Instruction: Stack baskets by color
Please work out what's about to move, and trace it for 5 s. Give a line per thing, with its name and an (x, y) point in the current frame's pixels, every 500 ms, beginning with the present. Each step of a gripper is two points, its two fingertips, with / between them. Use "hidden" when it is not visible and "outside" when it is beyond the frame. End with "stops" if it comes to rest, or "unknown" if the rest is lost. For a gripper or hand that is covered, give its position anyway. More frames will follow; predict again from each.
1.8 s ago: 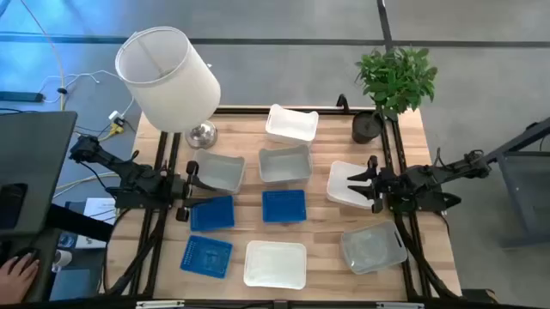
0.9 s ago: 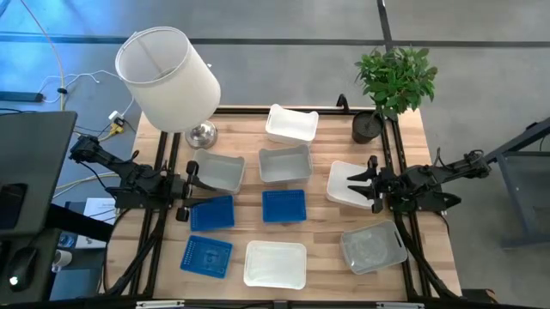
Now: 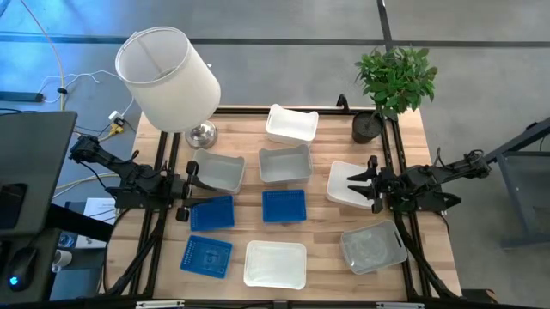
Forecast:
robot's right gripper: (347, 186)/(347, 180) (347, 186)/(347, 180) (347, 186)/(347, 180) (347, 186)/(347, 180) (347, 186)/(347, 180) (347, 186)/(347, 180) (348, 183)/(347, 178) (353, 180)/(351, 175) (356, 172)/(355, 167) (347, 181)/(348, 175) (342, 196)/(343, 190)

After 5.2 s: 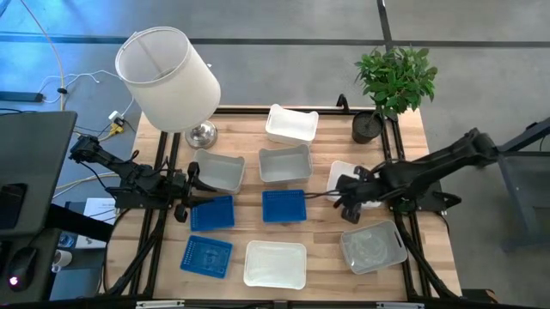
white basket: (354, 185) (354, 185) (354, 185) (357, 188) (350, 186) (330, 185) (303, 198) (286, 223) (281, 242) (282, 251) (285, 251)
robot's right gripper: (341, 201)/(343, 195) (340, 204)/(342, 198) (342, 206)/(344, 201) (345, 206)/(345, 205) (338, 201)/(338, 201) (314, 205)/(314, 205) (290, 221)/(290, 221) (273, 250)/(273, 250) (274, 270)/(274, 270) (273, 284)/(273, 284) (276, 281)/(276, 281)

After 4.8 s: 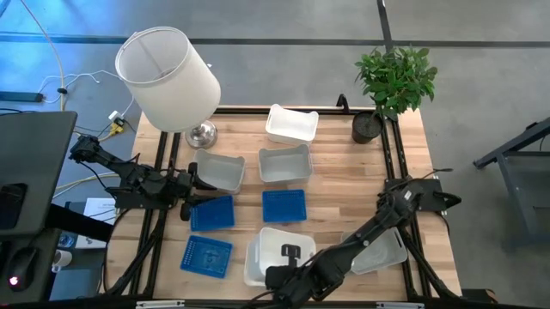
white basket: (284, 252) (287, 249) (293, 242) (299, 239) stops
white basket: (275, 264) (285, 256) (292, 246) (298, 243) stops
robot's left gripper: (217, 190)/(216, 198) (217, 190)/(216, 198) (217, 190)/(216, 198) (217, 191)/(216, 198) (216, 194)/(215, 202) (215, 190)/(214, 198) (215, 180)/(215, 189) (216, 174)/(216, 183) (217, 183)/(216, 192) (220, 182)/(219, 190) (220, 179)/(219, 187)
robot's right gripper: (275, 282)/(275, 282) (279, 274)/(279, 274) (287, 265)/(287, 265) (294, 262)/(294, 262) (292, 266)/(294, 257) (287, 249)/(289, 239) (288, 213)/(290, 203) (286, 196)/(289, 186) (285, 193)/(288, 184) (287, 197)/(288, 187) (288, 200)/(289, 190)

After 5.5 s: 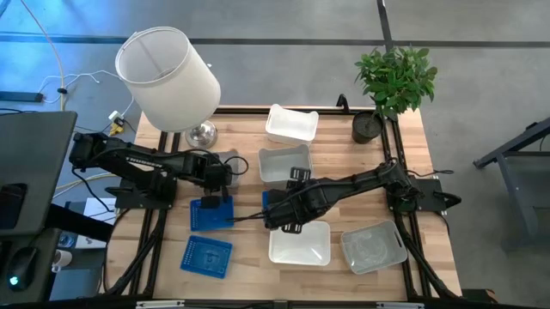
gray basket: (214, 170) (220, 167) (229, 163) (224, 151) (223, 144) (226, 144) (231, 149) (232, 152) (232, 152) (231, 158) (237, 164)
robot's left gripper: (219, 185)/(219, 185) (225, 185)/(225, 185) (234, 181)/(234, 181) (229, 169)/(229, 169) (229, 160)/(229, 160) (231, 165)/(231, 165) (235, 171)/(235, 171) (237, 174)/(237, 174) (238, 173)/(238, 173) (238, 173)/(238, 173) (239, 175)/(239, 182)
robot's right gripper: (288, 202)/(290, 192) (289, 212)/(292, 202) (287, 211)/(291, 201) (286, 173)/(293, 164) (265, 142)/(273, 134) (258, 139)/(265, 132) (261, 150)/(268, 143) (256, 151)/(263, 145) (255, 150)/(263, 144) (258, 147)/(258, 147) (258, 148)/(258, 148)

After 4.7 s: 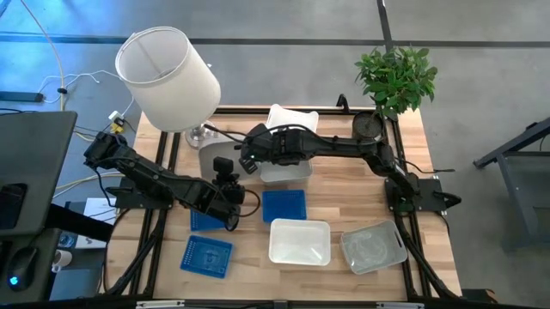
gray basket: (230, 161) (241, 166) (254, 168) (272, 160) (288, 154) (287, 155) (289, 161) (299, 156) (309, 150) (293, 152) (291, 154)
robot's left gripper: (238, 174)/(238, 176) (241, 174)/(240, 184) (244, 179)/(243, 190) (243, 184)/(242, 195) stops
robot's right gripper: (257, 148)/(258, 148) (259, 147)/(259, 147) (269, 141)/(269, 141) (284, 133)/(284, 133) (302, 123)/(302, 123) (302, 124)/(302, 124) (299, 132)/(299, 132) (336, 138)/(336, 138) (334, 136)/(334, 136) (319, 140)/(319, 140) (315, 142)/(315, 142)

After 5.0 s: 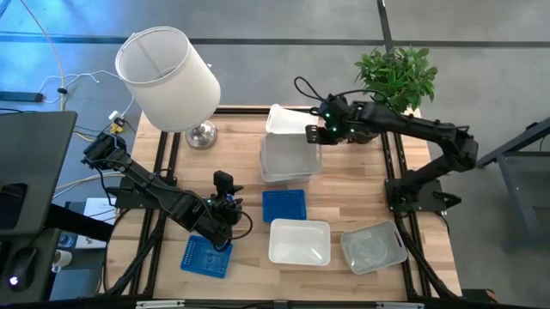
robot's right gripper: (315, 142)/(315, 142) (314, 143)/(314, 143) (315, 146)/(315, 146) (315, 149)/(315, 149) (315, 147)/(315, 147) (315, 146)/(318, 146) (315, 145)/(317, 145) (312, 147)/(312, 147) (317, 152)/(318, 152) (313, 149)/(314, 149) (309, 151)/(314, 151)

